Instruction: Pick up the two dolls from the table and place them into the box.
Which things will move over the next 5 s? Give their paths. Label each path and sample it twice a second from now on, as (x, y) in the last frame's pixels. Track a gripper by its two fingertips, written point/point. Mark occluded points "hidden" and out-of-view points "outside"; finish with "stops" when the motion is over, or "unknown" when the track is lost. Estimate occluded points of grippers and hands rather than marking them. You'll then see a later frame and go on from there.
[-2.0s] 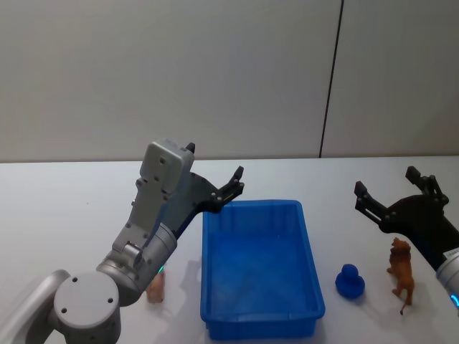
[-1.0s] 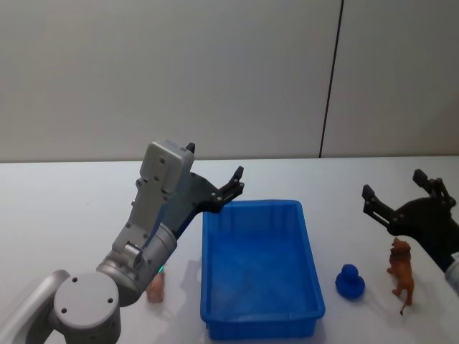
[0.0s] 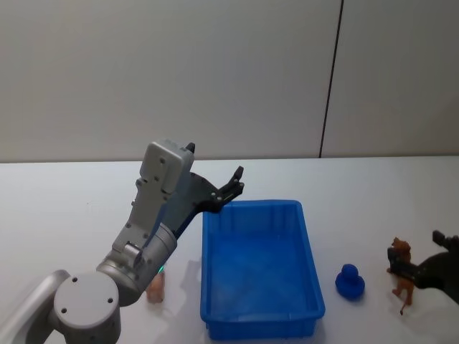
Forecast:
brown toy lion: (401, 269) (401, 269) (402, 269) (402, 265) (387, 236) (347, 207) (304, 228) (278, 272) (263, 278) stops
robot's right gripper: (390, 251)/(433, 234) (387, 275)/(428, 258) (389, 282)/(420, 269) (401, 277)/(414, 272) (391, 247)/(403, 242) (352, 217)/(363, 210) (295, 224)/(305, 216) (272, 232)/(299, 210) (301, 233)/(338, 207) (333, 254)/(369, 231) (340, 277)/(375, 254)

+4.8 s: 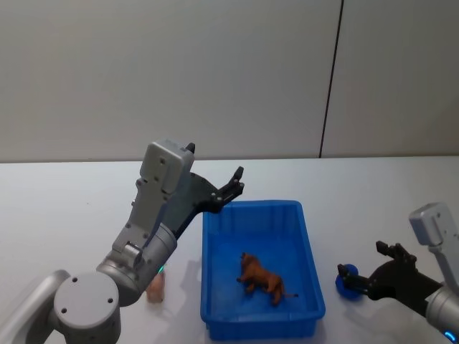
blue toy duck: (350, 282) (350, 282) (351, 279) (347, 273) (323, 253) (298, 233) (260, 273) (237, 295) (224, 297) stops
robot's left gripper: (193, 142)/(239, 166) (193, 142)/(239, 166) (193, 142)/(239, 166) (193, 142)/(239, 166) (193, 142)/(239, 166) (193, 142)/(239, 166) (193, 142)/(239, 166) (193, 142)/(239, 166) (193, 142)/(239, 166) (188, 145)/(234, 168) (158, 171)/(206, 192)
robot's right gripper: (340, 268)/(376, 246) (337, 286)/(371, 263) (339, 288)/(367, 269) (344, 280)/(360, 270) (334, 256)/(347, 247) (297, 232)/(307, 224) (260, 251)/(282, 228) (274, 244)/(308, 212) (317, 236)/(353, 208) (334, 234)/(370, 209) (340, 234)/(376, 209)

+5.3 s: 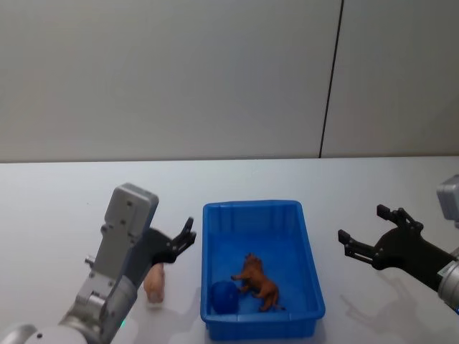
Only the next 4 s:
brown toy lion: (257, 282) (257, 282) (257, 282) (257, 282) (257, 282) (257, 282) (259, 283) (265, 285) (271, 288)
pink toy pig: (155, 274) (155, 274) (155, 274) (157, 273) (161, 269) (166, 246) (185, 210) (222, 233) (259, 255)
robot's left gripper: (140, 201)/(187, 220) (130, 233)/(176, 249) (138, 251)/(182, 266) (143, 263)/(182, 276) (151, 270)/(172, 278) (154, 251)/(171, 258) (177, 196)/(195, 206) (209, 164)/(240, 183) (211, 150)/(255, 177)

